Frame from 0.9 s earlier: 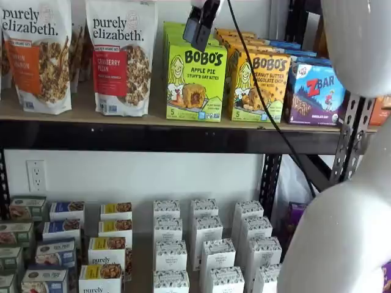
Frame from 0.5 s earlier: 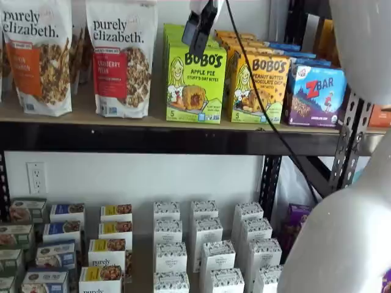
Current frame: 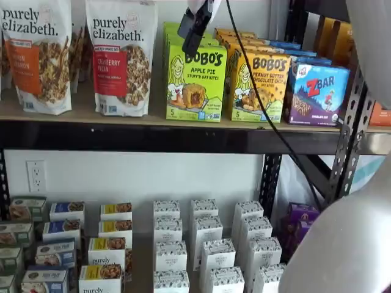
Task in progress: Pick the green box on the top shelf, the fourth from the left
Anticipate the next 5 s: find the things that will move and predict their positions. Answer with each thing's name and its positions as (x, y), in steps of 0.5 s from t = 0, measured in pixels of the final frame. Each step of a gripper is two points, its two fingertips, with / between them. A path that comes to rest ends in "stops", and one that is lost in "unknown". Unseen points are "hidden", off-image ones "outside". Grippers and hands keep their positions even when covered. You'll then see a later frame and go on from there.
robot gripper: (189, 54)/(183, 36) (187, 54)/(183, 35) (185, 54)/(182, 34) (185, 55)/(182, 35) (185, 55)/(182, 36) (188, 57)/(184, 38) (192, 59)/(188, 41) (194, 63)/(190, 44) (195, 69)/(192, 48) (195, 73)/(193, 51) (194, 73)/(193, 53)

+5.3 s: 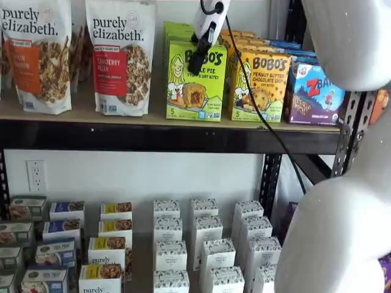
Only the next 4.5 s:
green Bobo's apple pie box: (195, 82) (195, 82) (195, 82) (195, 81) (195, 80) (194, 80) (194, 75) (197, 73) (200, 71) (206, 74)
robot gripper: (193, 73)/(193, 54) (192, 73)/(193, 56) (192, 73)/(193, 59) (191, 73)/(192, 63) (192, 72)/(192, 63) (191, 71)/(192, 62) (191, 66)/(192, 57) (194, 63)/(195, 54) (197, 60)/(197, 51) (202, 63)/(203, 53)

